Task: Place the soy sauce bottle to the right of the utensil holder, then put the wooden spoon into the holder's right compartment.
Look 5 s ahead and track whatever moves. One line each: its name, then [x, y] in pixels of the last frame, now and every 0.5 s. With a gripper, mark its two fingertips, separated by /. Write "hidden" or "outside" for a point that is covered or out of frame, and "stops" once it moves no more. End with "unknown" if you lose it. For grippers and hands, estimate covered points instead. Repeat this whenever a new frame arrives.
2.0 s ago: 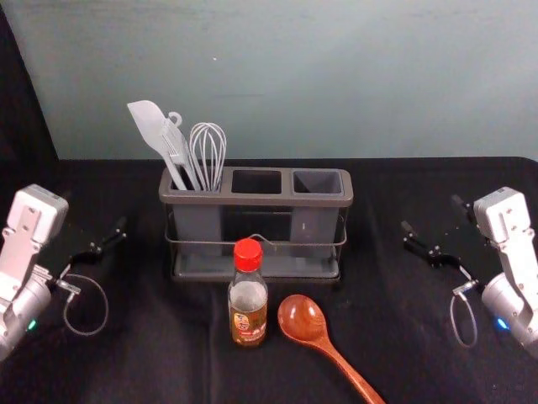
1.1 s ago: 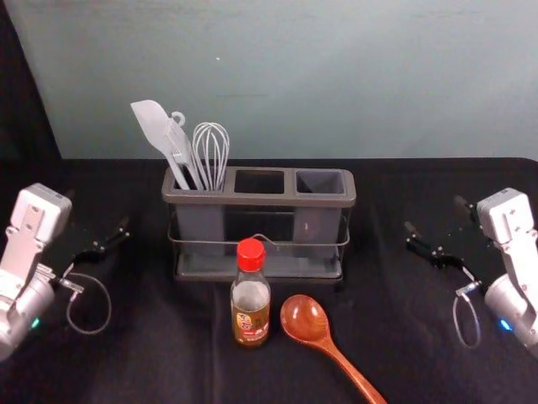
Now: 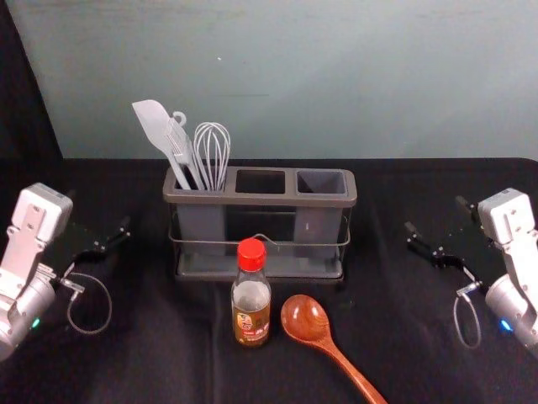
robot's right gripper: [408, 226]/[456, 200] [408, 226]/[456, 200] [408, 226]/[456, 200] [408, 226]/[456, 200] [408, 226]/[456, 200] [411, 223]/[459, 197] [422, 208]/[475, 180] [415, 233]/[464, 199] [355, 272]/[393, 226] [284, 284]/[314, 235] [249, 287]/[277, 237]

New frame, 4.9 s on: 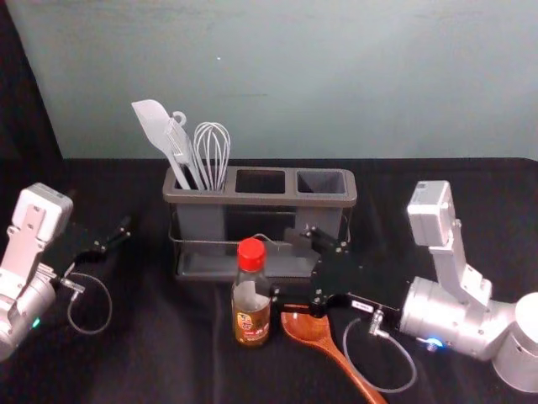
soy sauce bottle with red cap: [251, 296] [251, 296] [251, 296] [251, 296] [251, 296] [251, 296] [251, 296] [252, 294] [270, 284] [345, 275] [402, 259]
robot's right gripper: [257, 285]/[285, 235] [233, 288]/[261, 237] [229, 276]/[257, 226] [224, 272]/[253, 223] [221, 275]/[250, 225] [219, 274]/[247, 224] [222, 265]/[242, 231] [228, 258]/[239, 238] [239, 249]/[251, 228] [325, 237]/[339, 217] [388, 218]/[404, 202]

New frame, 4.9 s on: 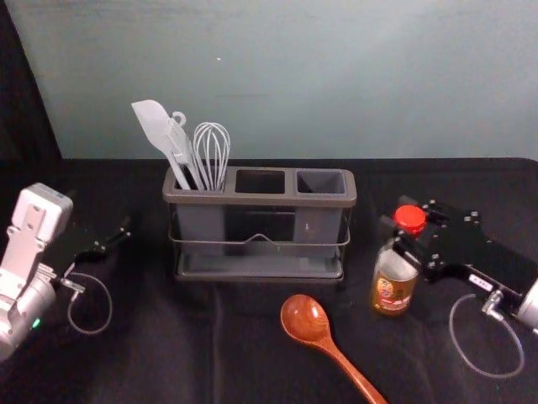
soy sauce bottle with red cap: [398, 263] [414, 244] [402, 233] [390, 222] [387, 222] [386, 222] [387, 220] [386, 222] stops
robot's right gripper: [381, 222]/[397, 205] [401, 201]/[417, 187] [391, 178]/[407, 166] [380, 176]/[396, 165] [377, 182]/[392, 171] [378, 180]/[393, 170] [378, 173]/[394, 162] [379, 174]/[395, 164] [376, 179]/[391, 169] [375, 181]/[390, 171] [371, 182]/[393, 168]

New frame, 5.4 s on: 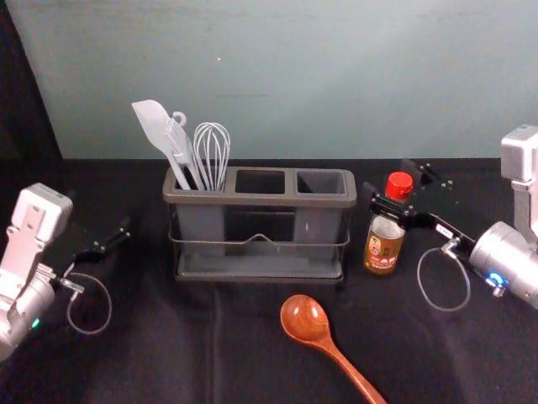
robot's right gripper: [365, 187]/[401, 164] [370, 184]/[410, 156] [378, 178]/[420, 143] [380, 190]/[424, 152] [359, 257]/[402, 216] [333, 330]/[369, 288] [312, 331]/[346, 290] [293, 335]/[327, 293] [285, 341]/[319, 300] stops

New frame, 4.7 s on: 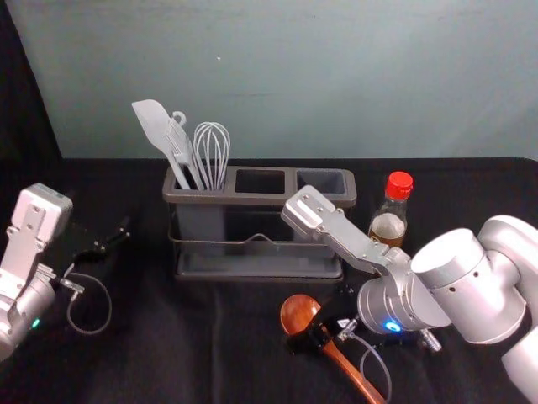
wooden spoon: [327, 343] [327, 343] [327, 343] [328, 343] [328, 341] [326, 331] [325, 314] [324, 291] [326, 226] [319, 140] [297, 109]
robot's right gripper: [286, 342]/[320, 303] [284, 341]/[317, 301] [284, 341]/[317, 301] [285, 340]/[317, 302] [287, 337]/[314, 304] [287, 325]/[317, 292] [281, 303]/[313, 269] [278, 270]/[312, 235] [278, 208]/[313, 166] [275, 111]/[314, 69] [248, 80]/[283, 39]

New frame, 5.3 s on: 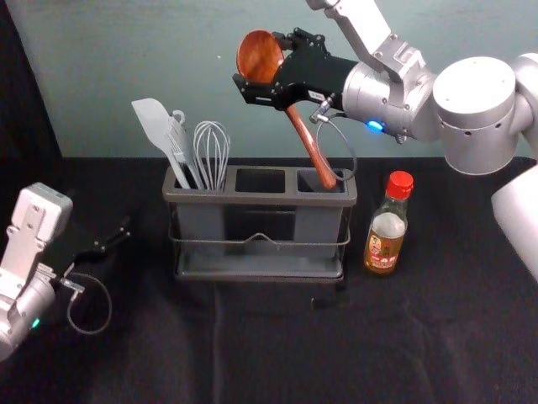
wooden spoon: [282, 99] [283, 103] [289, 109] [295, 114] [304, 117] [311, 127] [319, 136] [314, 150] [308, 164] [309, 172] [312, 178]
robot's right gripper: [238, 80]/[271, 41] [239, 83]/[272, 44] [243, 89]/[276, 51] [250, 94]/[283, 56] [264, 95]/[299, 54] [283, 107]/[319, 64] [300, 116]/[337, 76] [293, 134]/[328, 96] [288, 148]/[323, 111] [288, 159]/[322, 123] [289, 162]/[324, 128]

